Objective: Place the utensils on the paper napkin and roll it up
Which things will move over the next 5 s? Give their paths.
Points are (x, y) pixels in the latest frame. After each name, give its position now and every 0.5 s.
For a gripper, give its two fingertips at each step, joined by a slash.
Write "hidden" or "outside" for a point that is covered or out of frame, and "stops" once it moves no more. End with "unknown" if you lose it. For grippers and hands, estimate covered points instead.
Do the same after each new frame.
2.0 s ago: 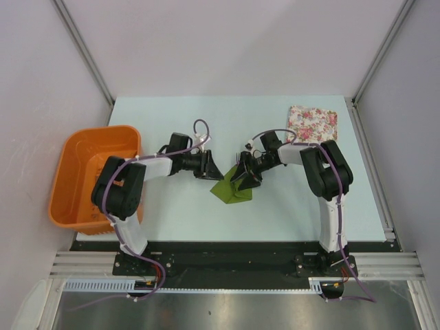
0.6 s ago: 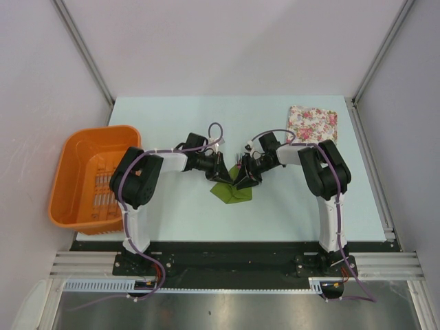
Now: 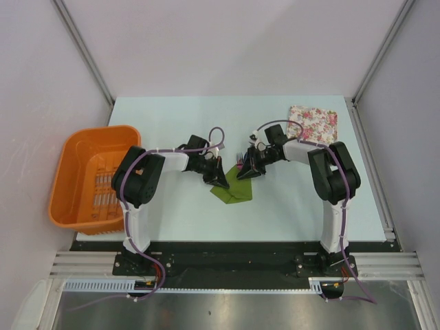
robot's left gripper: (229, 187)/(229, 187) (229, 187)/(229, 187) (236, 184)/(238, 184) (240, 192)/(240, 192) stops
robot's right gripper: (237, 178)/(238, 178) (237, 179)/(237, 179) (237, 182)/(237, 182) (238, 181)/(238, 181) (241, 165)/(242, 166) (238, 177)/(238, 177) (237, 180)/(237, 180) (237, 179)/(238, 179) (243, 173)/(244, 174) (248, 186)/(249, 187) (248, 197)/(249, 198)

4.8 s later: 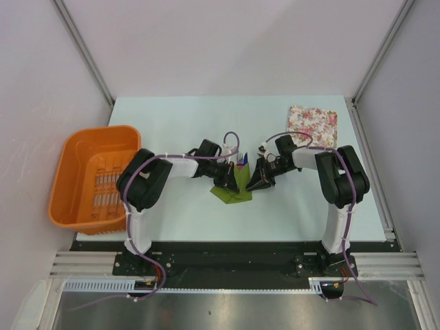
robot's left gripper: (239, 192)/(239, 192) (239, 192)/(239, 192) (239, 192)/(239, 192) (239, 192)/(239, 192) (214, 187)/(223, 186) (214, 186)/(222, 184) (230, 183)/(238, 182) (232, 179)/(239, 178) (221, 187)/(226, 185) (222, 191)/(226, 188) (228, 184)/(229, 184)
robot's right gripper: (246, 189)/(247, 190) (247, 193)/(249, 194) (238, 173)/(239, 173) (236, 179)/(237, 179) stops

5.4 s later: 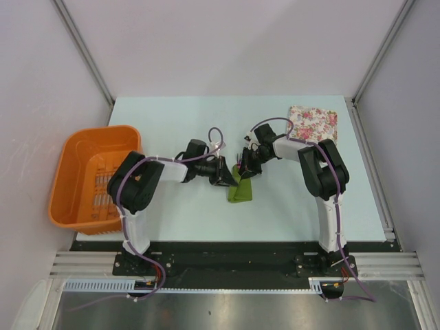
robot's left gripper: (237, 185)/(238, 185) (236, 186)/(237, 186) (237, 186)/(237, 186) (244, 184)/(244, 184) (242, 185)/(242, 185) (241, 185)/(241, 185) (242, 185)/(242, 185) (249, 183)/(249, 183) (246, 184)/(246, 184) stops
robot's right gripper: (237, 180)/(237, 180) (237, 180)/(237, 180) (236, 180)/(236, 180) (236, 179)/(236, 179) (236, 175)/(237, 176) (240, 168)/(240, 168) (238, 173)/(238, 173) (238, 173)/(238, 173) (238, 173)/(238, 173) (243, 168)/(244, 168) (242, 173)/(242, 173)

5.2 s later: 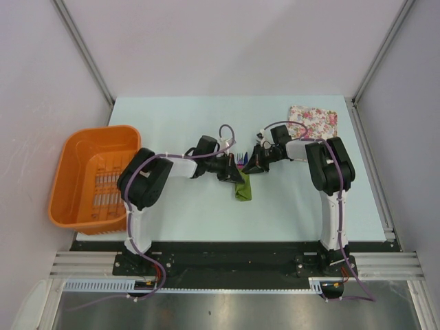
robot's left gripper: (244, 182)/(244, 182) (248, 180)/(248, 180) (250, 185)/(250, 185) (249, 186)/(254, 185) (250, 186)/(256, 184) (250, 186)/(256, 184) (245, 186)/(250, 186) (245, 190)/(247, 189) (245, 193)/(246, 193) (245, 194)/(246, 194) (243, 190)/(246, 190)
robot's right gripper: (242, 174)/(242, 174) (242, 174)/(242, 174) (242, 174)/(242, 174) (244, 169)/(247, 171) (250, 171)/(257, 177) (255, 183)/(255, 183) (254, 183)/(254, 183) (254, 183)/(254, 183) (250, 175)/(256, 181) (246, 183)/(250, 186) (251, 186)/(251, 186)

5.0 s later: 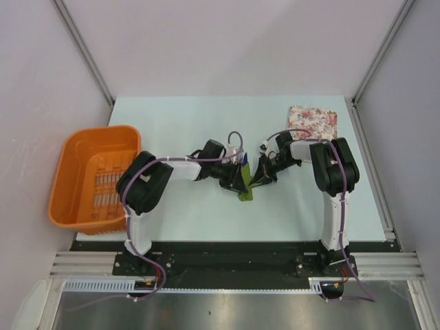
robot's left gripper: (244, 192)/(247, 192) (247, 185)/(248, 185) (245, 186)/(250, 184) (250, 183)/(255, 187) (246, 185)/(250, 188) (248, 188)/(250, 189) (251, 192)/(251, 192) (252, 194)/(252, 194) (251, 196)/(253, 201) (250, 182)/(253, 183) (248, 196)/(249, 196)

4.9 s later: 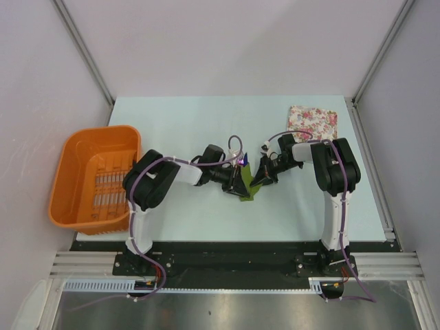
green paper napkin: (248, 182) (248, 182) (248, 182) (248, 182) (248, 182) (248, 182) (248, 182) (246, 181) (244, 176) (241, 168) (236, 160)
iridescent purple fork: (243, 176) (243, 176) (243, 176) (243, 176) (242, 176) (241, 176) (241, 176) (240, 175) (239, 170) (235, 163) (228, 155)
iridescent blue knife: (246, 175) (246, 175) (246, 175) (246, 175) (246, 175) (246, 175) (245, 175) (244, 174) (242, 169) (237, 161) (231, 152)
robot's left gripper: (248, 196)/(249, 196) (246, 197)/(247, 197) (240, 203)/(242, 204) (248, 195)/(249, 195) (246, 198)/(247, 198) (246, 197)/(247, 197) (246, 197)/(247, 197) (231, 170)/(239, 173) (208, 151)/(224, 157) (206, 146)/(218, 155) (208, 150)/(215, 167)
robot's right gripper: (251, 186)/(251, 186) (251, 186)/(251, 186) (251, 186)/(251, 186) (251, 186)/(251, 186) (248, 177)/(252, 181) (243, 174)/(249, 177) (247, 177)/(247, 177) (246, 176)/(246, 176) (244, 168)/(244, 168) (240, 160)/(240, 160) (234, 151)/(234, 151)

